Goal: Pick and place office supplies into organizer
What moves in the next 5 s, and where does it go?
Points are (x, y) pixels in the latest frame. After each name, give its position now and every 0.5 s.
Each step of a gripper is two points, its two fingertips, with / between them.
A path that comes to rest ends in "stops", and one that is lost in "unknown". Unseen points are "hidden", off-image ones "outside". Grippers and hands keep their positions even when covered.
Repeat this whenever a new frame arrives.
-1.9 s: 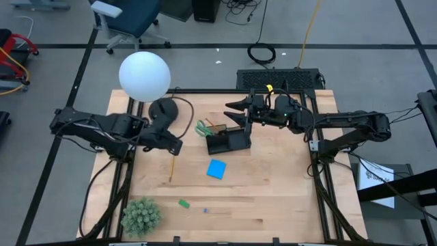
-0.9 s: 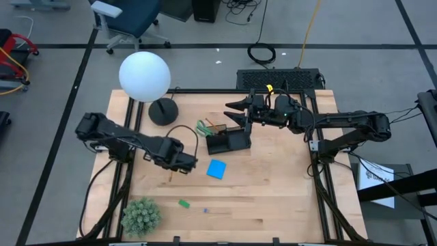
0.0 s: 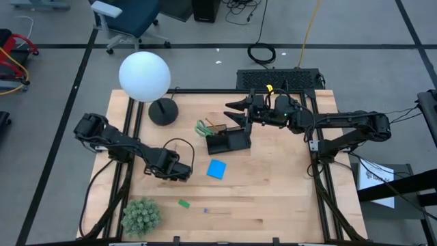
yellow pencil: hidden hidden (173, 164) (174, 160) (175, 159) (175, 159) (177, 156) (180, 151) (180, 147) (183, 145) (190, 141)
robot's left gripper: (166, 176)/(172, 177) (167, 177)/(173, 177) (169, 176)/(174, 176) (172, 174)/(172, 174) (172, 175)/(172, 175) (172, 171)/(172, 171) (174, 170)/(174, 170) (176, 166)/(176, 166) (176, 159)/(176, 159) (180, 159)/(180, 159) (188, 154)/(188, 154)

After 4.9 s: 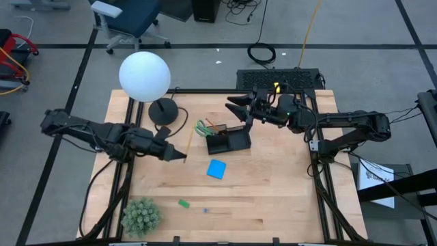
yellow pencil: (189, 142) (192, 137) (195, 133) (200, 135) (214, 135) (223, 135) (231, 134) (234, 128) (231, 114) (222, 114) (222, 116)
robot's left gripper: (187, 156)/(187, 156) (191, 151)/(191, 151) (191, 148)/(191, 148) (195, 150)/(195, 150) (208, 150)/(208, 150) (222, 149)/(222, 149) (224, 147)/(224, 147) (225, 139)/(225, 139) (217, 133)/(217, 133) (200, 136)/(200, 136) (194, 142)/(194, 143)
robot's right gripper: (226, 104)/(228, 98) (225, 116)/(227, 106) (225, 122)/(229, 111) (225, 128)/(227, 120) (223, 132)/(224, 124) (221, 134)/(222, 126) (223, 125)/(223, 124) (224, 120)/(224, 120) (221, 112)/(221, 112) (214, 114)/(214, 114) (210, 116)/(210, 116)

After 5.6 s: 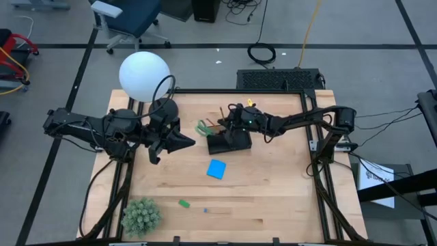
yellow pencil: (224, 119) (222, 124) (219, 127) stops
robot's left gripper: (194, 143)/(194, 143) (194, 142)/(194, 143) (194, 142)/(194, 143) (197, 134)/(196, 136) (198, 138)/(197, 144) (195, 144)/(193, 157) (191, 150)/(191, 161) (200, 171)/(199, 176) (205, 165)/(205, 170) (214, 163)/(214, 163) (217, 174)/(217, 174)
robot's right gripper: (217, 120)/(217, 120) (218, 120)/(219, 119) (217, 121)/(219, 116) (220, 112)/(223, 105) (223, 112)/(225, 105) (222, 118)/(224, 111) (221, 142)/(221, 135) (226, 159)/(227, 152) (225, 158)/(226, 152) (225, 159)/(225, 153) (228, 164)/(228, 158)

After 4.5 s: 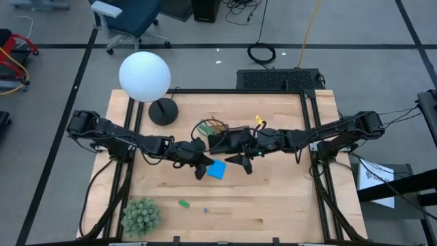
blue sticky note pad: (216, 169) (216, 169) (217, 169) (216, 169) (219, 171) (218, 178) (214, 184) (213, 188) stops
robot's left gripper: (214, 163)/(214, 163) (217, 174)/(217, 174) (212, 172)/(212, 173) (210, 172)/(210, 172) (212, 173)/(212, 173) (213, 180)/(213, 180) (208, 192)/(208, 192) stops
robot's right gripper: (225, 159)/(225, 153) (228, 164)/(228, 158) (228, 165)/(228, 158) (227, 164)/(227, 158) (227, 164)/(227, 158) (227, 164)/(227, 158) (233, 171)/(233, 165) (236, 182)/(236, 176) (233, 182)/(233, 176) (221, 183)/(221, 178) (221, 180)/(221, 175)

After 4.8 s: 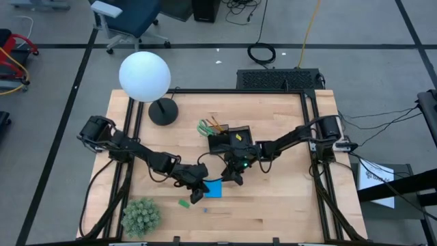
robot's left gripper: (209, 192)/(209, 192) (207, 199)/(207, 199) (206, 200)/(206, 200) (207, 202)/(207, 202) (209, 202)/(209, 202) (210, 201)/(210, 201) (211, 200)/(211, 200) (211, 197)/(211, 197) (208, 194)/(209, 195) (210, 193)/(211, 196) (212, 195)/(212, 197)
robot's right gripper: (221, 181)/(221, 176) (218, 178)/(218, 173) (210, 182)/(210, 177) (212, 185)/(212, 180) (212, 180)/(212, 175) (211, 181)/(211, 177) (211, 177)/(211, 173) (213, 176)/(213, 171) (213, 176)/(213, 171) (215, 176)/(215, 172) (219, 182)/(219, 177)

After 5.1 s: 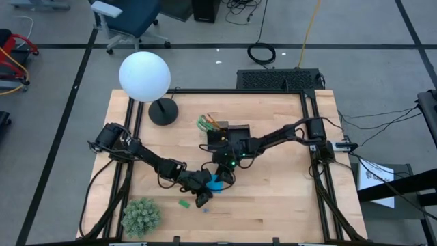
blue sticky note pad: (214, 183) (214, 183) (214, 184) (212, 177) (209, 165) (220, 154) (231, 142) (242, 131) (244, 127) (239, 129) (238, 132)
robot's left gripper: (212, 195)/(212, 197) (212, 194)/(213, 196) (212, 194)/(213, 196) (208, 195)/(209, 197) (198, 178)/(198, 180) (193, 164)/(194, 166) (185, 152)/(186, 155) (182, 144)/(183, 147) (183, 139)/(184, 141) stops
robot's right gripper: (220, 184)/(220, 179) (217, 191)/(216, 186) (216, 190)/(216, 190) (214, 183)/(214, 183) (209, 169)/(209, 168) (202, 154)/(202, 154) (200, 139)/(200, 139) (239, 130)/(239, 130) (243, 126)/(243, 126) (235, 129)/(235, 129) (236, 132)/(236, 132)

